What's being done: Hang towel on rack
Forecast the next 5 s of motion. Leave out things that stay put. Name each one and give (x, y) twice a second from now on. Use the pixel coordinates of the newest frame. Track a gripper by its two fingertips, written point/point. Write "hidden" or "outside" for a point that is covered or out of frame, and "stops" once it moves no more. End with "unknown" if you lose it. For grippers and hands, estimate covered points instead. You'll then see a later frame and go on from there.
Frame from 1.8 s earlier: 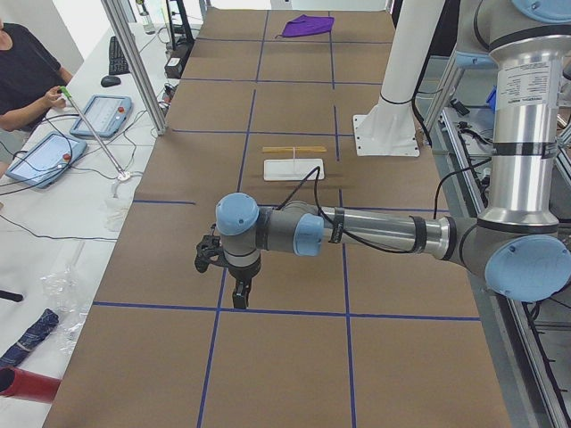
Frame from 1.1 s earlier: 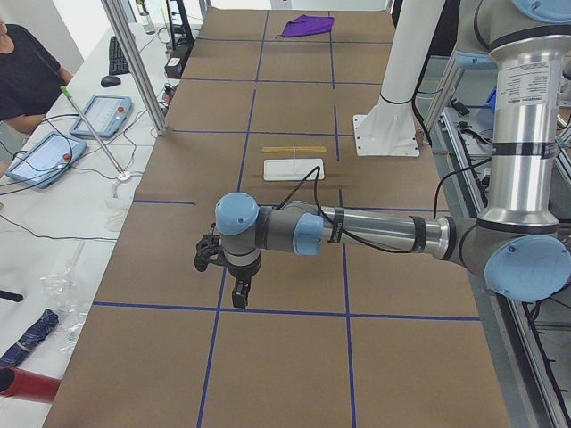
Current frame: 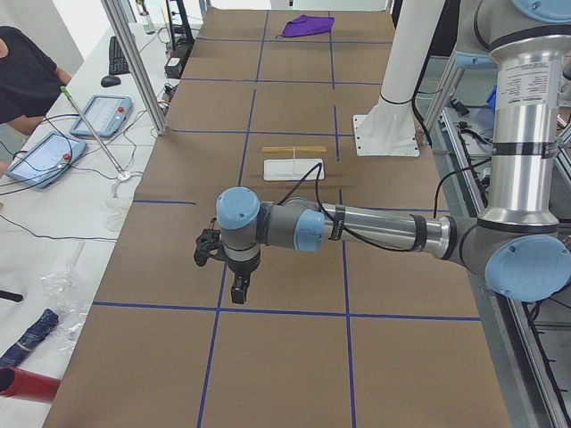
robot's right gripper: (292, 7)/(290, 0) (300, 18)/(296, 11) (305, 25)/(301, 19) (309, 28)/(305, 21) (311, 28)/(307, 21) (312, 29)/(308, 22) (312, 30)/(308, 23) (312, 30)/(309, 25) stops

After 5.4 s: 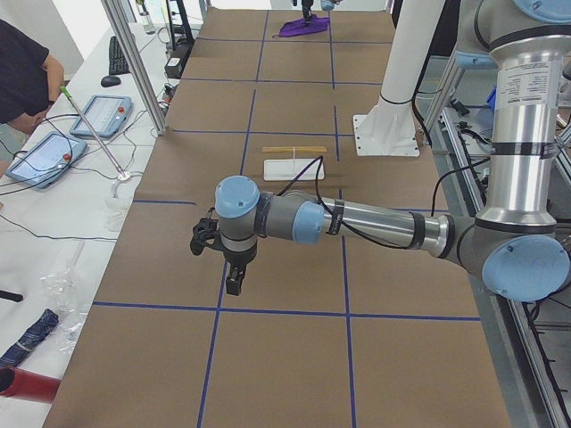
purple towel: (304, 26) (289, 20) (273, 14) (256, 19) (239, 33) (240, 53) (250, 69) (258, 77) (265, 82) (266, 85) (266, 87)
robot's left gripper: (237, 290)/(246, 261) (236, 288)/(245, 258) (229, 277)/(240, 249) (203, 243)/(217, 217) (201, 199)/(210, 173) (225, 157)/(224, 131) (243, 123)/(235, 100) (258, 103)/(247, 82) (257, 97)/(246, 77) (258, 97)/(247, 77) (262, 98)/(251, 78)
robot's right gripper: (307, 27)/(307, 27) (300, 19)/(299, 19) (281, 4)/(281, 4) outside (236, 17)/(236, 17) (239, 36)/(239, 36) (249, 55)/(249, 55) (257, 63)/(256, 63) (267, 65)/(267, 65) stops

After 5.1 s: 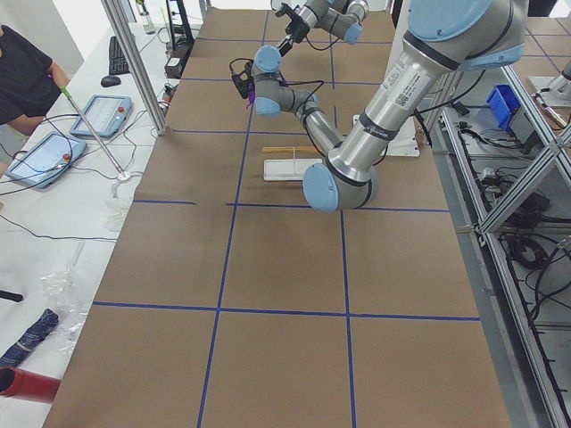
purple towel: (266, 87) (266, 87) (266, 86) (266, 86) (263, 92) (255, 104) (259, 95) (271, 95) (281, 109) (286, 125) (290, 138)
robot's left gripper: (262, 98)/(251, 78) (262, 97)/(252, 79) (258, 90)/(256, 86) (257, 88)/(256, 87) (252, 84)/(252, 84) (252, 73)/(251, 73) (248, 60)/(248, 59) (257, 60)/(257, 59) (275, 76)/(275, 76) (292, 95)/(292, 94) (284, 115)/(284, 115)
robot's right gripper: (270, 64)/(269, 64) (269, 64)/(269, 64) (269, 64)/(269, 64) (269, 63)/(269, 63) (275, 61)/(272, 61) (289, 59)/(283, 59) (281, 50)/(279, 46) (281, 42)/(279, 32) (283, 18)/(279, 8) (283, 8)/outside (283, 7)/outside

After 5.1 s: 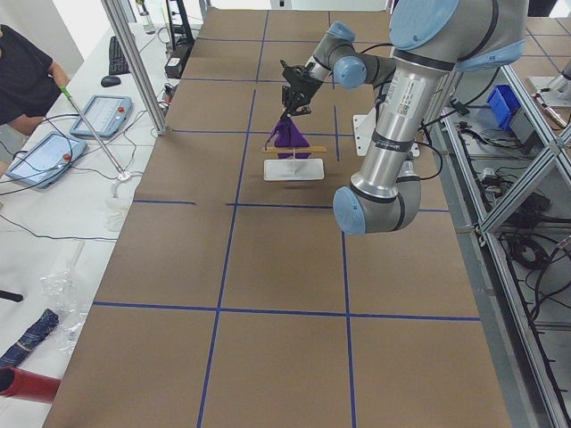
purple towel: (291, 140) (286, 150) (283, 156) stops
robot's left gripper: (283, 121)/(282, 120) (277, 148)/(276, 148) (279, 156)/(273, 150) (278, 153)/(270, 138) (252, 161)/(251, 146) (226, 186)/(233, 170) (224, 248)/(234, 224) (240, 299)/(248, 269) (238, 306)/(246, 275) (239, 306)/(245, 274) (237, 302)/(242, 270)
robot's right gripper: (283, 7)/outside (282, 7)/outside (282, 4)/outside (284, 4)/outside (282, 7)/outside (282, 7)/(281, 0) (282, 5)/outside (283, 5)/outside (284, 4)/outside (286, 3)/outside (290, 4)/outside

